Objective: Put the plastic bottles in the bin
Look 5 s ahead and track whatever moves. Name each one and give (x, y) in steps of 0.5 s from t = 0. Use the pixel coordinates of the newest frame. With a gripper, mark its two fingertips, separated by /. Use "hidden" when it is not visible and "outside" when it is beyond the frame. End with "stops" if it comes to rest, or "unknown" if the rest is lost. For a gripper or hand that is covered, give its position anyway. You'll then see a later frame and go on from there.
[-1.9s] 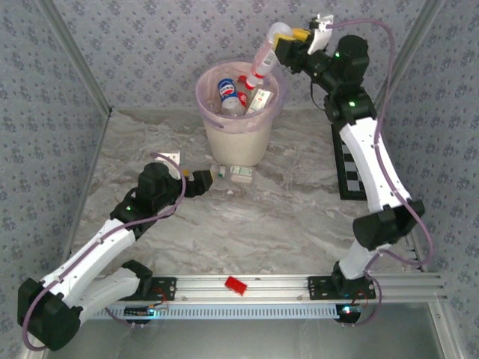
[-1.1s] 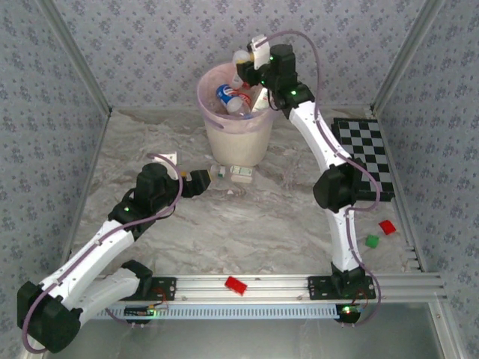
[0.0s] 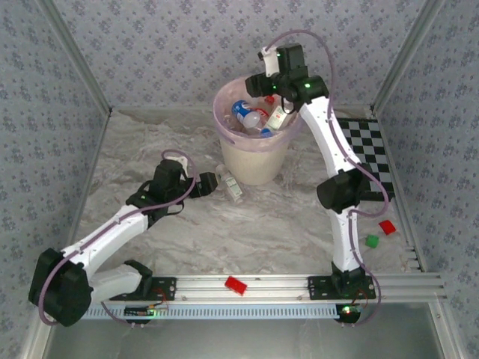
clear bottle with green-white label: (231, 184) (231, 184) hidden hidden (232, 182) hidden (231, 178) (230, 177) (227, 178) (224, 172) (220, 166)
robot's left gripper: (192, 179)/(213, 175) (208, 185)/(227, 179) (220, 193)/(239, 185) (231, 190)/(242, 186) (224, 184)/(237, 180) (233, 192)/(252, 183) (226, 188)/(236, 183) (209, 185)/(231, 178) (225, 191)/(248, 185) (223, 192)/(236, 188) (204, 175)/(218, 173)
robot's right gripper: (251, 82)/(269, 76) (259, 74)/(275, 69) (294, 97)/(318, 92) (318, 112)/(341, 112) (312, 113)/(333, 111) (312, 114)/(334, 113) (310, 118)/(331, 115) (287, 124)/(306, 118) (297, 121)/(316, 117) (296, 121)/(316, 117) (259, 129)/(275, 122)

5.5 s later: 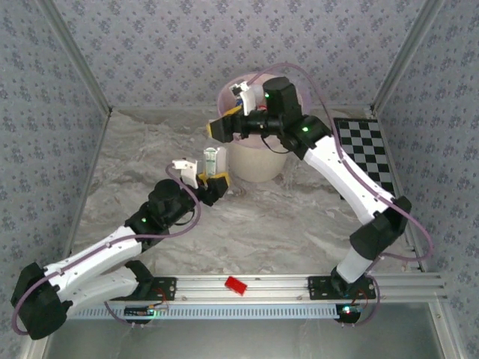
clear bottle with green-white label: (216, 159) (219, 155) (232, 133) (253, 107) (255, 98) (257, 89) (260, 85) (264, 91) (268, 96) stops
robot's left gripper: (212, 166)/(225, 170) (217, 162)/(230, 167) (218, 156)/(233, 161) (210, 154)/(234, 159) (202, 161)/(227, 163) (199, 162)/(224, 163) (198, 163)/(222, 163) (198, 165)/(222, 165) stops
robot's right gripper: (209, 126)/(225, 116) (212, 122)/(228, 113) (217, 123)/(225, 119) (275, 64)/(285, 62) (265, 65)/(275, 62) (258, 72)/(267, 69) (257, 71)/(265, 66) (270, 78)/(292, 66) (277, 61)/(302, 54) (276, 76)/(286, 74) (271, 71)/(281, 66)

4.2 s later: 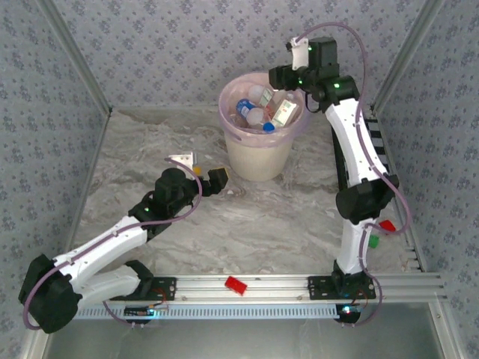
robot's left gripper: (199, 165)/(223, 165) (199, 167)/(222, 166) (201, 168)/(224, 168) (202, 168)/(225, 167) (204, 170)/(227, 169) (197, 168)/(222, 167) (138, 163)/(166, 154) (134, 167)/(161, 163) (135, 171)/(161, 168) (131, 168)/(158, 165) (128, 169)/(154, 165)
robot's right gripper: (273, 73)/(291, 68) (276, 76)/(285, 73) (266, 75)/(276, 69) (277, 77)/(298, 66) (270, 95)/(278, 91) (289, 87)/(309, 81) (327, 142)/(356, 144) (314, 180)/(340, 179) (313, 170)/(339, 168) (321, 172)/(347, 172) (323, 170)/(349, 172)

